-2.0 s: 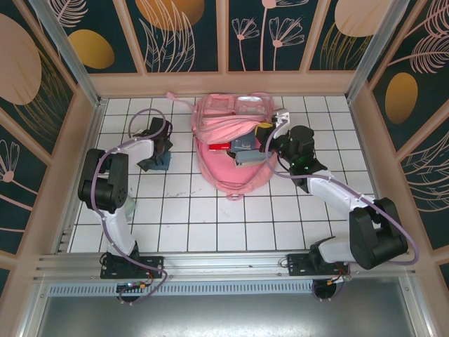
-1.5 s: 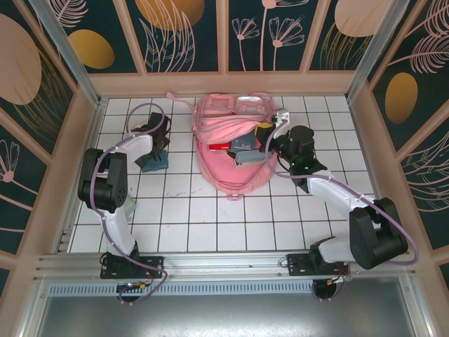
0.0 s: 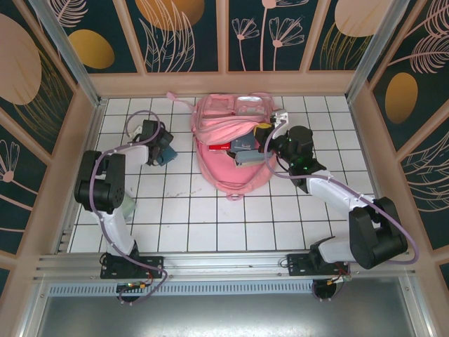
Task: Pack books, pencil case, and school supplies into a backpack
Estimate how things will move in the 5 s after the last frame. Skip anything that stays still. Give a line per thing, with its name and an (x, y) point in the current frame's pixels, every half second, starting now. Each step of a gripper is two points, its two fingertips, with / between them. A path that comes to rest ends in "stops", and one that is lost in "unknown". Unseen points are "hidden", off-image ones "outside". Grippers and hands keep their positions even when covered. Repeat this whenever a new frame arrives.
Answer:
teal blue wallet: (163, 154) (164, 153) (165, 153) (166, 152) hidden hidden (194, 157) (221, 155) (227, 169) stops
robot's left gripper: (150, 153)/(164, 136) (146, 152)/(165, 139) (152, 157)/(172, 146) (154, 159)/(174, 149) (156, 155)/(169, 149) (160, 162)/(173, 157) (191, 172)/(204, 168) (215, 167)/(228, 160) (214, 164)/(234, 153) (183, 163)/(205, 150) (132, 180)/(150, 162)

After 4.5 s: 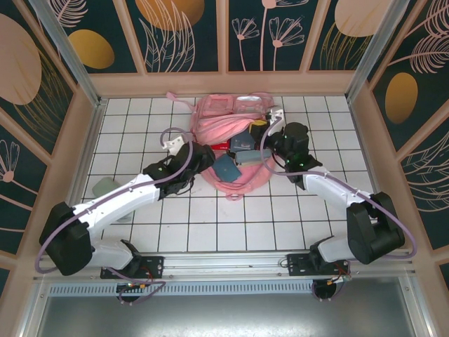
teal blue wallet: (227, 168) (224, 168) (221, 168) (218, 168) (216, 168) (212, 167) (212, 167) hidden (209, 164) stops
mint green case: (114, 199) (114, 198) (113, 197) (112, 197) (114, 190) (137, 175) (186, 164) (209, 160) (213, 151) (209, 151) (204, 153)
grey-blue pencil case: (253, 157) (251, 157) (249, 158) (246, 159) (244, 159) (241, 159) (241, 159) (241, 158) (239, 157) stops
robot's left gripper: (184, 163)/(206, 150) (132, 180)/(151, 162) (100, 204)/(114, 183) (107, 207)/(121, 188) (109, 204)/(122, 187) (132, 183)/(143, 166) (189, 172)/(203, 159) (211, 171)/(223, 159) (213, 159)/(227, 148) (204, 153)/(223, 142) (187, 152)/(209, 142)
robot's right gripper: (251, 122)/(252, 122) (248, 124)/(248, 124) (243, 125)/(243, 125) (242, 126)/(242, 126) (236, 127)/(236, 127) stops

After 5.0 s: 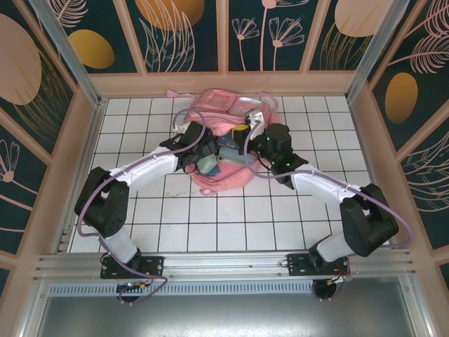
mint green case: (204, 153) (202, 156) (204, 152) (204, 151) (204, 152) (205, 152) (208, 148) (206, 152) (209, 157) (211, 162) (232, 167)
grey-blue pencil case: (237, 156) (237, 156) (236, 154) (235, 154) (235, 154) (235, 154) (237, 152) (236, 154) (235, 158) (236, 159) (251, 159)
robot's left gripper: (187, 152)/(209, 142) (192, 150)/(204, 145) (197, 142)/(211, 137) (193, 148)/(211, 142) (174, 157)/(185, 153) (175, 163)/(190, 158) (177, 156)/(192, 151) (184, 154)/(185, 154) (189, 156)/(190, 156) (194, 163)/(195, 163) (218, 173)/(219, 172)
robot's right gripper: (234, 127)/(234, 127) (234, 127)/(234, 127) (234, 127)/(234, 127) (234, 128)/(234, 128) (232, 130)/(232, 130) (231, 131)/(231, 131) (231, 130)/(231, 130) (231, 130)/(231, 130) (225, 129)/(225, 129) (230, 143)/(235, 139) (252, 145)/(262, 141)

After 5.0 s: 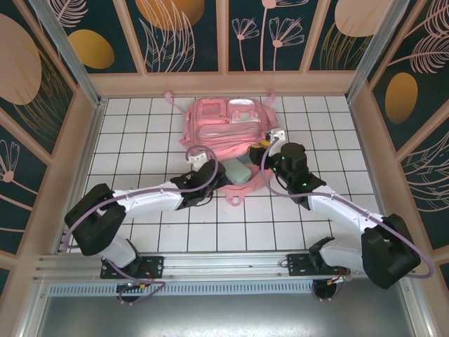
mint green case: (232, 167) (240, 167) (248, 166) (250, 166) (250, 166) (250, 166) hidden hidden hidden hidden hidden
robot's left gripper: (218, 172)/(219, 172) (236, 170)/(246, 165) (217, 169)/(235, 163) (178, 159)/(190, 154) (176, 162)/(189, 160) (175, 163)/(185, 162) (176, 164)/(186, 163) (176, 164)/(186, 164) (176, 164)/(187, 163) (166, 165)/(178, 163) (166, 165)/(178, 163)
robot's right gripper: (252, 145)/(262, 141) (267, 143)/(281, 142) (269, 149)/(283, 149) (237, 155)/(251, 152) (210, 141)/(223, 136) (195, 144)/(206, 139) (193, 143)/(203, 137) (196, 141)/(203, 136) (200, 137)/(200, 137) (192, 144)/(201, 138) (199, 143)/(202, 141)

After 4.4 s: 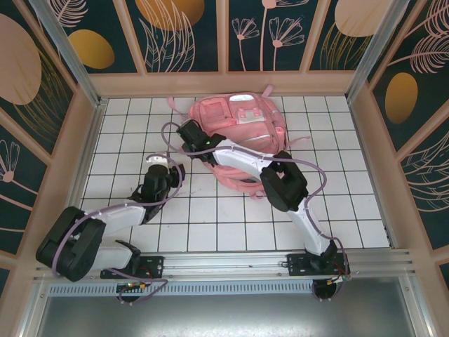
pink backpack: (237, 141) (237, 141) (237, 141) (237, 141) (237, 141) (237, 141) (237, 141) (238, 141) (241, 139) (246, 136) (252, 132)
robot's left gripper: (168, 165)/(180, 164) (166, 165)/(177, 163) (171, 166)/(181, 165) (178, 165)/(189, 164) (186, 160)/(198, 162) (188, 157)/(198, 159) (192, 160)/(192, 160) (184, 154)/(193, 155) (183, 130)/(196, 129) (197, 135)/(209, 134) (213, 141)/(222, 137)
robot's right gripper: (192, 144)/(200, 139) (196, 145)/(203, 140) (201, 140)/(201, 140) (201, 135)/(201, 135) (209, 140)/(212, 138) (216, 146)/(219, 144) (212, 149)/(220, 145) (215, 160)/(223, 156) (235, 176)/(243, 174) (271, 160)/(280, 160) (255, 163)/(266, 162)

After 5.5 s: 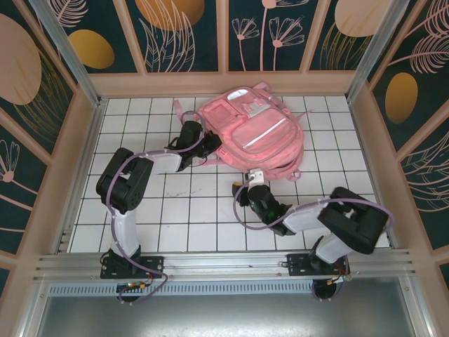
robot's left gripper: (221, 140)/(221, 139) (223, 138)/(223, 138) (223, 139)/(223, 138) (223, 139)/(223, 139) (223, 139)/(223, 139) (221, 140)/(221, 139) (221, 139)/(221, 139) (221, 139)/(221, 139) (219, 139)/(220, 139) (215, 139)/(216, 139) (203, 140)/(209, 134)
robot's right gripper: (236, 183)/(247, 180) (229, 178)/(238, 176) (223, 171)/(232, 170) (221, 167)/(230, 166) (229, 167)/(230, 167) (237, 172)/(238, 172) (220, 164)/(231, 163) (225, 162)/(225, 162) (237, 169)/(237, 169) (252, 170)/(252, 170) (258, 177)/(258, 177)

